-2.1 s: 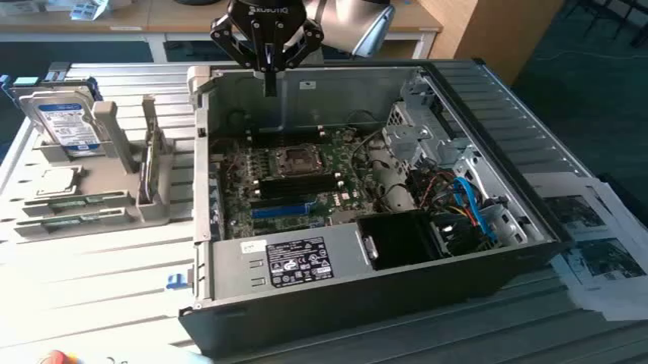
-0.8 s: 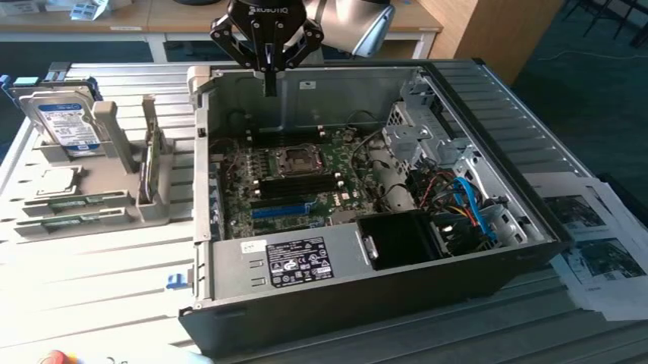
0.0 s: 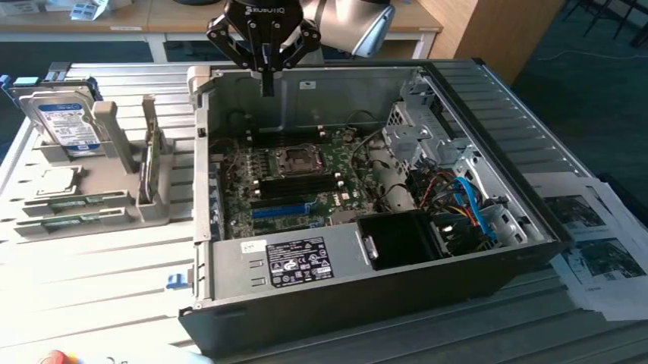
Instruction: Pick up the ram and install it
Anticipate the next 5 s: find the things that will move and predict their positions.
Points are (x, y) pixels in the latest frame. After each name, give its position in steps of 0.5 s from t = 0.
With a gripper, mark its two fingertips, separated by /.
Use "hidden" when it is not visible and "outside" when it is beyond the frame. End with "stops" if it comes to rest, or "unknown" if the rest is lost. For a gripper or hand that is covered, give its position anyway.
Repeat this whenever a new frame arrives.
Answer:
black two-finger gripper: (265, 96)/(271, 96) (260, 96)/(266, 96) (253, 96)/(259, 96) (245, 97)/(251, 97) (236, 97)/(242, 97) (228, 98)/(234, 98) (219, 99)/(225, 99) (209, 99)/(215, 99) (197, 100)/(203, 100) (185, 102)/(192, 102) (173, 103)/(180, 103)

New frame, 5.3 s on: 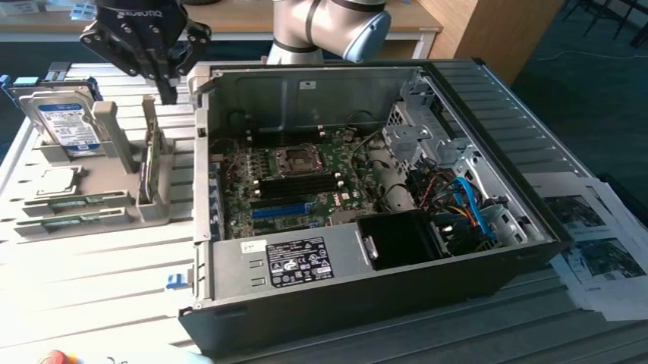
black two-finger gripper: (166, 103)/(173, 103) (155, 104)/(162, 104) (144, 105)/(152, 105) (134, 106)/(142, 105) (125, 107)/(133, 106) (115, 108)/(123, 107) (106, 108)/(115, 107) (99, 109)/(107, 108) (91, 109)/(100, 108) (90, 109)/(99, 108) (86, 109)/(95, 108)

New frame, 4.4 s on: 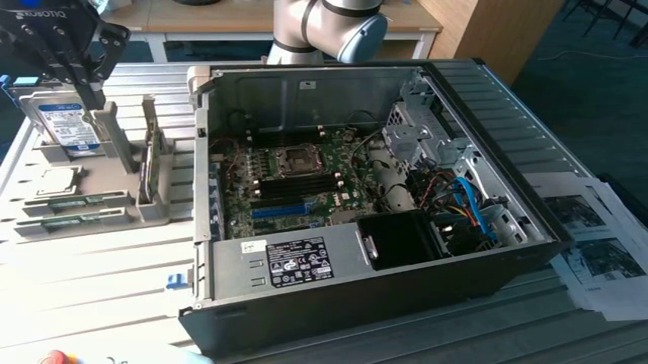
black two-finger gripper: (91, 109)/(100, 108) (87, 109)/(96, 108) (79, 110)/(88, 109) (68, 110)/(77, 109) (56, 111)/(66, 110) (45, 111)/(55, 110) (34, 112)/(44, 111) (29, 112)/(39, 111) (25, 112)/(35, 111) stops

